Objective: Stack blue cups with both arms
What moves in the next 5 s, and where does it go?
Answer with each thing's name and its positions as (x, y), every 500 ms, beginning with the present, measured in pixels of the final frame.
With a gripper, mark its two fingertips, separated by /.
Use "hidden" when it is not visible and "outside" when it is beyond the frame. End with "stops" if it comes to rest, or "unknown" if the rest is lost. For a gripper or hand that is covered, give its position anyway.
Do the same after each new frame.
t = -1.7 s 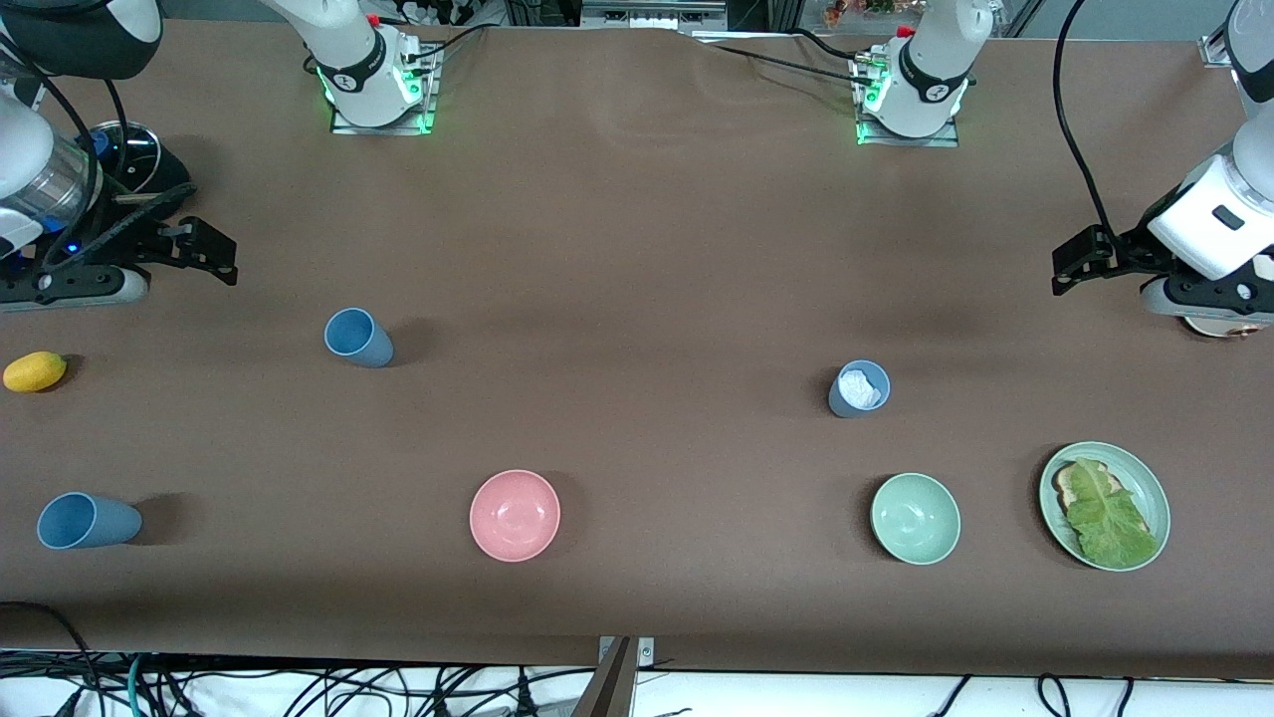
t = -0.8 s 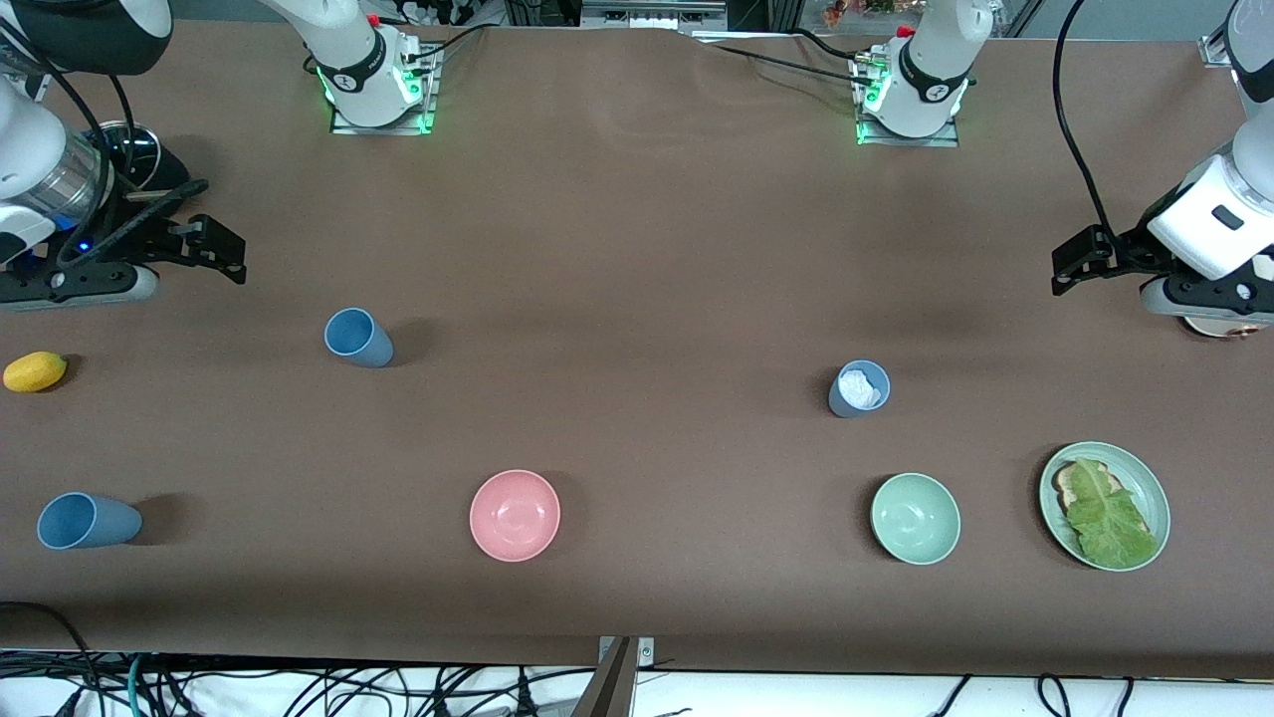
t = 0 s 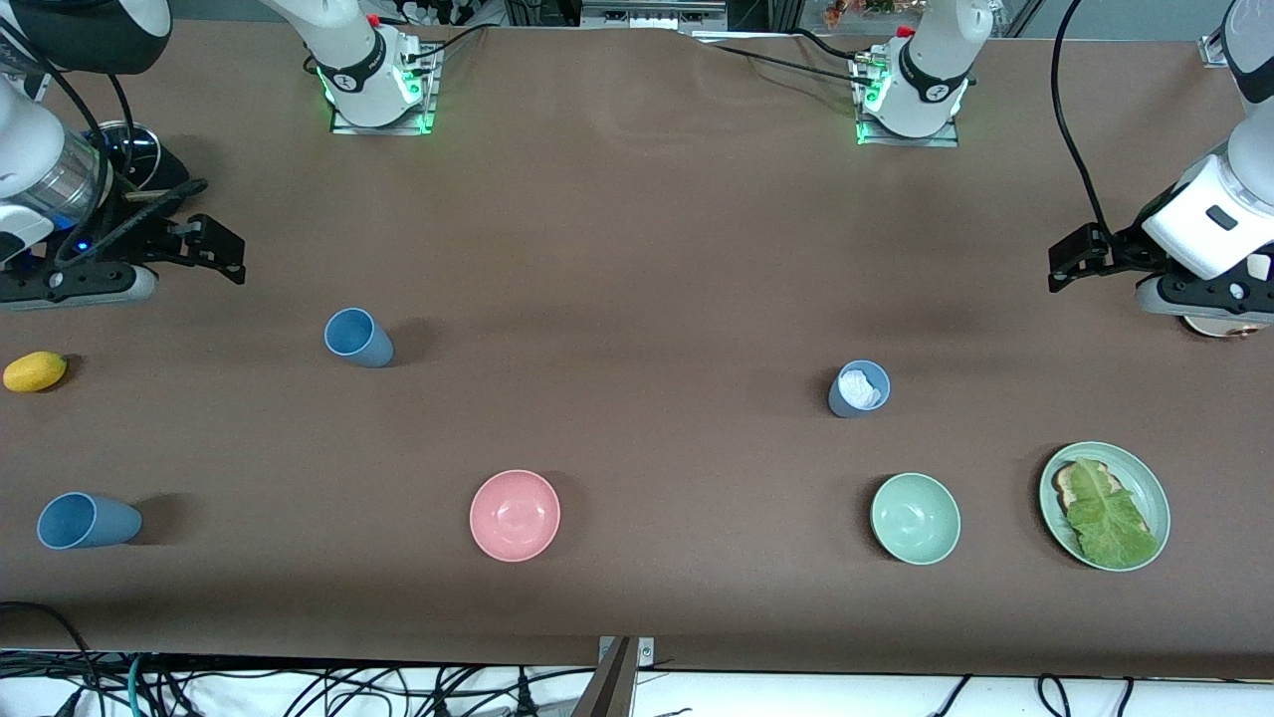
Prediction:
robot's left gripper: (1054, 284)/(1134, 292) (1051, 277)/(1130, 285) (1051, 277)/(1130, 285) (1043, 276)/(1123, 285) (1049, 276)/(1129, 285) (1047, 276)/(1126, 285) (1047, 276)/(1126, 285) (1045, 276)/(1124, 285) (1022, 287)/(1098, 298) (909, 366)/(970, 380) (861, 380)/(912, 395)
robot's right gripper: (158, 285)/(238, 278) (158, 285)/(238, 278) (158, 285)/(238, 278) (147, 285)/(229, 280) (147, 291)/(229, 286) (149, 292)/(229, 288) (171, 290)/(249, 285) (186, 300)/(261, 292) (245, 331)/(309, 323) (259, 333)/(319, 322) (269, 340)/(327, 328)

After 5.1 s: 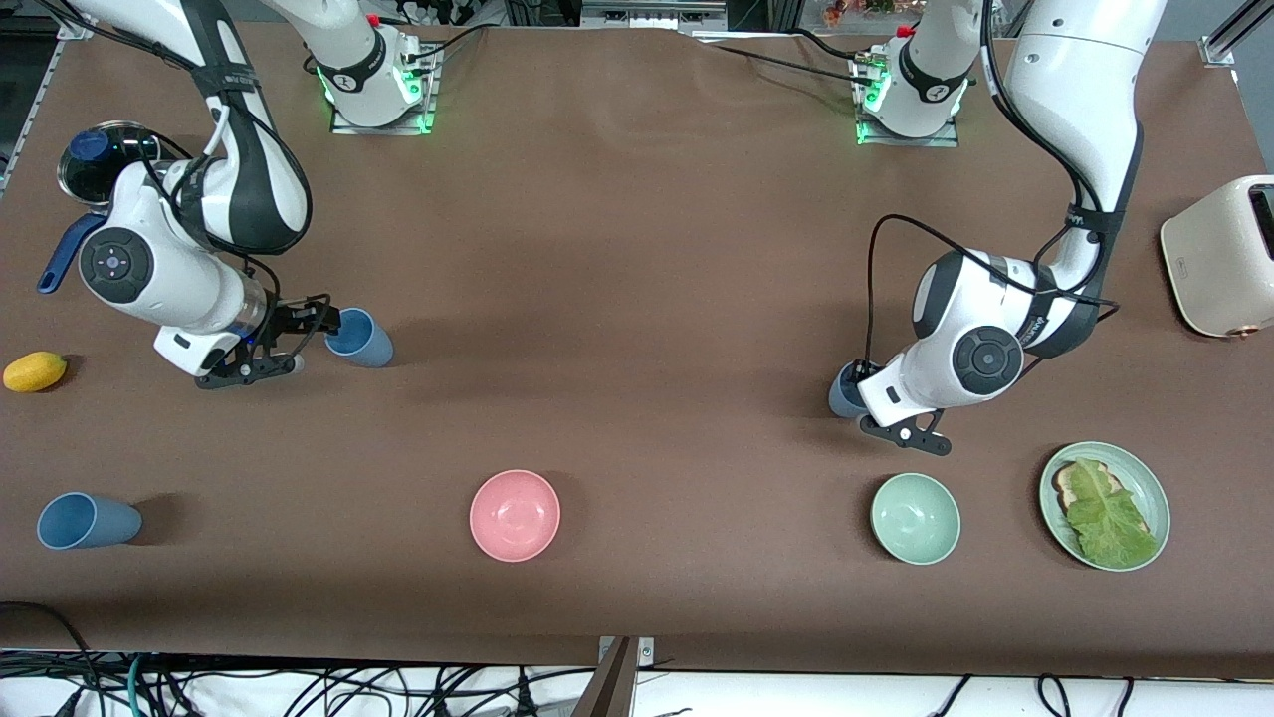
empty blue cup: (358, 337) (358, 337) (358, 337) (358, 340) (356, 343) (452, 317) (574, 286) (643, 277) (658, 279) stops
blue cup with white contents: (858, 388) (858, 388) (750, 364) (693, 335) (649, 313) stops
robot's left gripper: (859, 380)/(901, 393) (878, 393)/(880, 394) (778, 366)/(778, 366) (675, 312)/(675, 312) (660, 306)/(687, 312) (810, 289)/(882, 293) (1008, 259)/(1089, 268) (1040, 232)/(1121, 239) stops
robot's right gripper: (274, 341)/(330, 330) (284, 348)/(339, 338) (302, 346)/(348, 339) (327, 344)/(333, 343) (326, 347)/(329, 346) (358, 339)/(361, 338) (558, 279)/(562, 279) (626, 275)/(629, 275) stops

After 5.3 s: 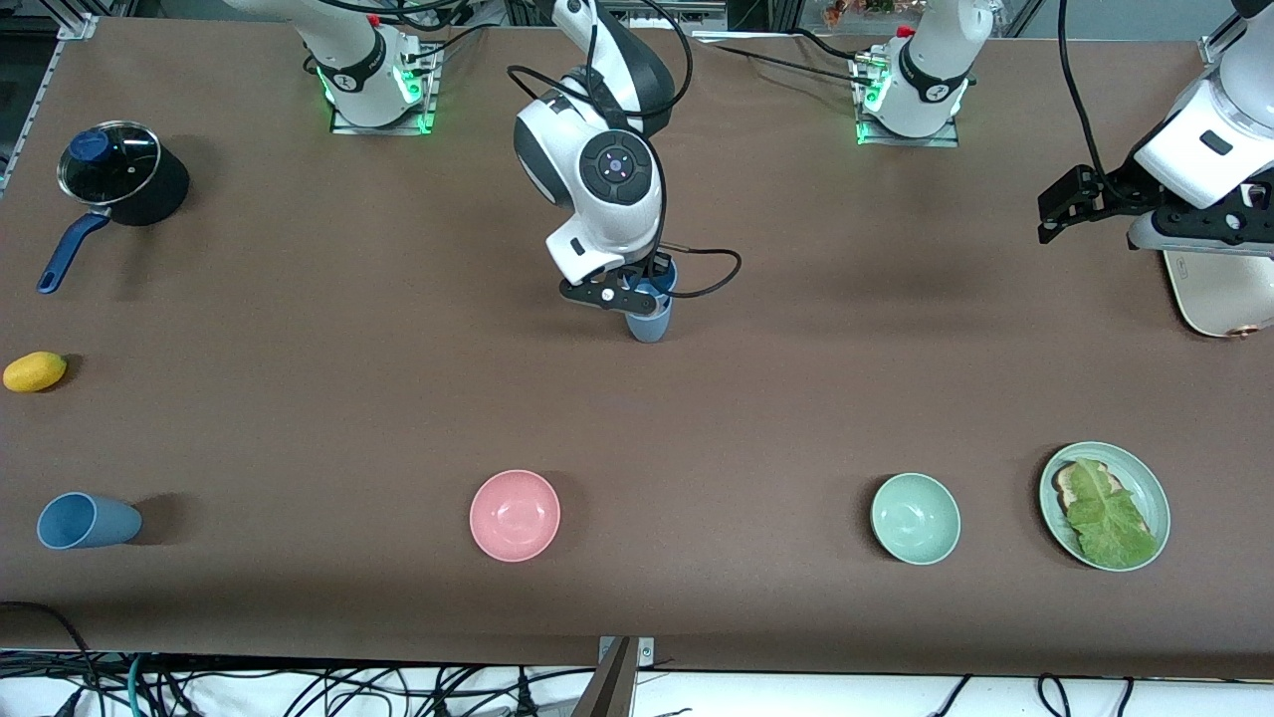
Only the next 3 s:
robot's right gripper: (623, 274)/(626, 275) (617, 285)/(621, 286) (604, 288)/(636, 295) (531, 325)/(593, 336) (362, 337)/(433, 338) (206, 316)/(276, 311) (187, 264)/(258, 258)

